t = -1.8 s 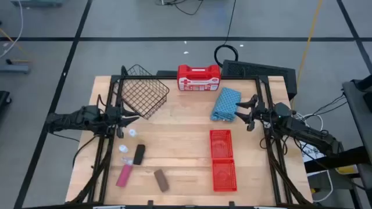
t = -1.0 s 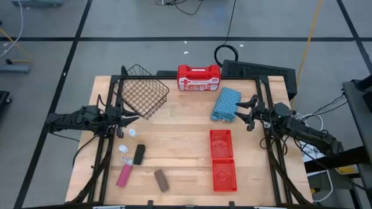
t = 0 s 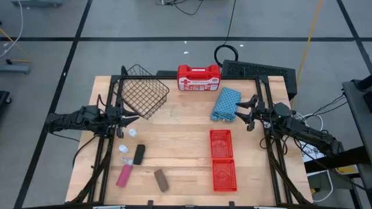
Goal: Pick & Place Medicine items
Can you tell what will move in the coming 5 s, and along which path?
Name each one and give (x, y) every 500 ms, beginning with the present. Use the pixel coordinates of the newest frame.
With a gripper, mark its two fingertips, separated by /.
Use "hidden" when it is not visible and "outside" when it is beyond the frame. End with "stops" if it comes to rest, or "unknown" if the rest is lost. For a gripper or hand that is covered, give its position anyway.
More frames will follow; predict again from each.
robot's right gripper: (233, 114)/(234, 106) (233, 114)/(234, 106) (233, 114)/(234, 106) (233, 114)/(234, 106) (234, 112)/(235, 105) (236, 107)/(237, 101) (238, 98)/(241, 94) (228, 102)/(235, 94) (227, 124)/(232, 117) (214, 113)/(219, 108) (235, 103)/(244, 101)

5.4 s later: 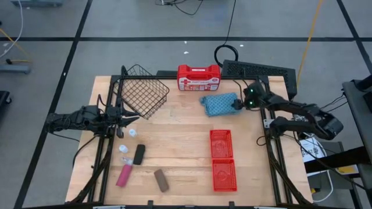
blue patterned cloth: (221, 105) (218, 104) (216, 103) (214, 100) (213, 98) (212, 97) (212, 100) (212, 98) (213, 98) (205, 108) (198, 115)
robot's left gripper: (139, 115)/(139, 118) (139, 115)/(139, 118) (139, 115)/(139, 118) (139, 115)/(139, 118) (139, 115)/(139, 118) (139, 115)/(139, 118) (139, 115)/(139, 118) (134, 107)/(134, 109) (141, 103)/(142, 107) (154, 99)/(155, 109) (177, 99)/(179, 113)
robot's right gripper: (231, 104)/(239, 104) (229, 105)/(234, 106) (229, 106)/(233, 106) (231, 106)/(232, 106) (226, 95)/(227, 95) (227, 99)/(227, 97) (227, 100)/(227, 99) (228, 99)/(228, 98) (228, 98)/(228, 97) (216, 111)/(216, 109) (211, 109)/(211, 106)

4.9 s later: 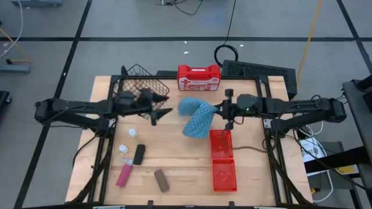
blue patterned cloth: (198, 116) (197, 114) (192, 120) (193, 115) (192, 109) (192, 106) (192, 104) (188, 102) (174, 95) (153, 87) (143, 89)
robot's left gripper: (171, 98)/(174, 109) (190, 103)/(191, 118) (191, 114)/(188, 128) (193, 107)/(192, 122) (190, 101)/(193, 116) (190, 97)/(195, 110) (192, 96)/(198, 109) (190, 94)/(195, 101) (175, 83)/(177, 86) (144, 77)/(146, 79) (136, 83)/(138, 83)
robot's right gripper: (212, 109)/(212, 107) (209, 113)/(209, 111) (204, 113)/(204, 111) (201, 104)/(201, 102) (199, 98)/(200, 96) (199, 96)/(200, 94) (197, 94)/(198, 92) (197, 97)/(198, 94) (200, 105)/(203, 97) (218, 95)/(221, 87) (219, 91)/(223, 84)

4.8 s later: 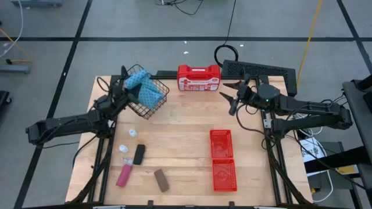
blue patterned cloth: (144, 89) (141, 90) (140, 92) (139, 95) (138, 95) (137, 95) (136, 92) (135, 90) (134, 88) (135, 90) (137, 91)
robot's left gripper: (139, 83)/(141, 83) (136, 84)/(137, 84) (133, 85)/(137, 84) (131, 83)/(137, 82) (132, 77)/(136, 77) (147, 89)/(151, 96) (161, 115)/(165, 124) (157, 105)/(162, 113) (159, 101)/(165, 109) (160, 104)/(165, 113) (149, 117)/(154, 127)
robot's right gripper: (220, 91)/(223, 84) (219, 91)/(223, 85) (219, 91)/(223, 85) (219, 91)/(223, 85) (219, 91)/(223, 85) (224, 101)/(225, 94) stops

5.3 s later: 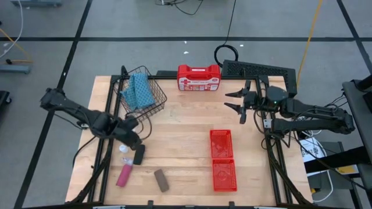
robot's left gripper: (132, 131)/(139, 139) (125, 129)/(134, 136) (126, 129)/(134, 135) (130, 132)/(138, 137) (136, 133)/(144, 139) (137, 134)/(142, 139) (147, 135)/(150, 139) (163, 134)/(165, 138) (180, 125)/(181, 130) (188, 125)/(188, 130) (188, 124)/(189, 131)

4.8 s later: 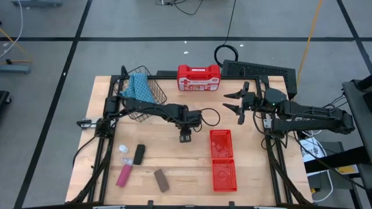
small white medicine bottle: hidden hidden (189, 127) (189, 127) (189, 127) (189, 127) (189, 127) hidden hidden (215, 137) (216, 138)
robot's left gripper: (188, 125)/(188, 131) (188, 122)/(189, 130) (179, 113)/(179, 122) (154, 107)/(155, 117) stops
robot's right gripper: (223, 103)/(224, 96) (223, 103)/(224, 96) (221, 104)/(222, 97) (200, 112)/(202, 103) (190, 128)/(190, 118) (187, 131)/(187, 122) (187, 130)/(188, 123) (190, 130)/(190, 125) (208, 136)/(207, 131) (215, 139)/(215, 134) (214, 139)/(214, 134)

